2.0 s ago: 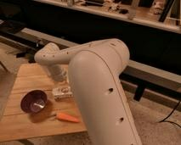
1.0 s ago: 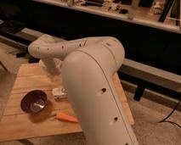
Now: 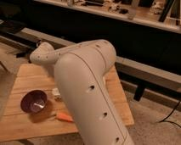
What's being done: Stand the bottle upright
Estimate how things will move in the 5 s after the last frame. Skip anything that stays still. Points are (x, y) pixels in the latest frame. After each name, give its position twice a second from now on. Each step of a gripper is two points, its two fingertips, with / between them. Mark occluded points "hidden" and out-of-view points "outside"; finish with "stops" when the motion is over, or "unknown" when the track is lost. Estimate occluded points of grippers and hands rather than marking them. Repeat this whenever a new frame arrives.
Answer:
clear plastic bottle with white label: (67, 92) (67, 93) (67, 94) (67, 96) stops
robot's right gripper: (58, 85)/(75, 83) (60, 88)/(77, 85) (60, 93)/(78, 89) (65, 98)/(83, 91) (61, 92)/(80, 89) (60, 87)/(79, 87) (63, 89)/(81, 90) (64, 92)/(82, 93) stops

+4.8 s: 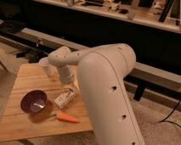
clear plastic bottle with white label: (67, 96) (67, 96) (67, 96) (68, 98) (68, 90) (66, 83) (64, 77) (65, 77) (64, 78) (65, 75) (66, 72)
robot's right gripper: (64, 92)/(82, 93) (64, 91)/(82, 93) (66, 92)/(83, 96) (69, 96)/(77, 97) (73, 90)/(74, 90) (71, 80)/(72, 80) (70, 75)/(71, 74) (70, 74)/(71, 74) (68, 76)/(69, 76) (66, 72)/(67, 72) (69, 69)/(70, 69)

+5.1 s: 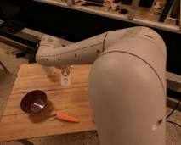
clear plastic bottle with white label: (66, 72) (66, 72) (66, 72) (66, 74) (64, 77) (63, 81) (62, 83) (65, 82) (65, 80) (65, 80) (64, 79)
robot's right gripper: (69, 68)/(70, 68) (69, 68)/(70, 68) (69, 68)/(70, 68) (68, 70)/(70, 70) (64, 70)/(65, 70) (63, 75)/(64, 75) (61, 79)/(62, 79) (63, 78)/(64, 78) (63, 78)/(64, 77) (63, 79)/(63, 79) (60, 78)/(60, 78)

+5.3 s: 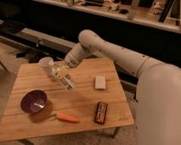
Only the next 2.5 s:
clear plastic bottle with white label: (62, 77) (71, 76) (75, 77) stops
robot's right gripper: (60, 76)/(60, 75) (68, 76)/(68, 76) (71, 77)/(71, 76) stops

